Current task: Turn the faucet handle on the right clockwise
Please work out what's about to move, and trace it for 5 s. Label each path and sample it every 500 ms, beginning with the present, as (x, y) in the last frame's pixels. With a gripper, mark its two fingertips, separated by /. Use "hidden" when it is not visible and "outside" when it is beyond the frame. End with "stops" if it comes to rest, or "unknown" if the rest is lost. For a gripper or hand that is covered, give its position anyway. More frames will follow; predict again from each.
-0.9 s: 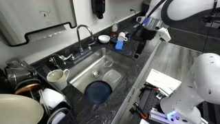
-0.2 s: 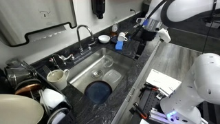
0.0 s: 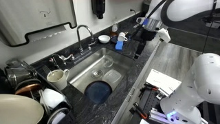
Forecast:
gripper: (138, 51)/(136, 57) (129, 48)/(122, 50) (120, 40)/(110, 38) (119, 40)/(109, 38) (119, 40)/(110, 36) (112, 39)/(105, 33) (106, 39)/(100, 32) (103, 39)/(97, 33) (104, 42)/(98, 37) (103, 43)/(98, 38) (101, 43)/(96, 39)

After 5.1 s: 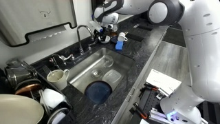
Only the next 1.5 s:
gripper: (101, 44)/(95, 39) (103, 46)/(98, 42) (103, 46)/(97, 43) (103, 46)/(96, 43)

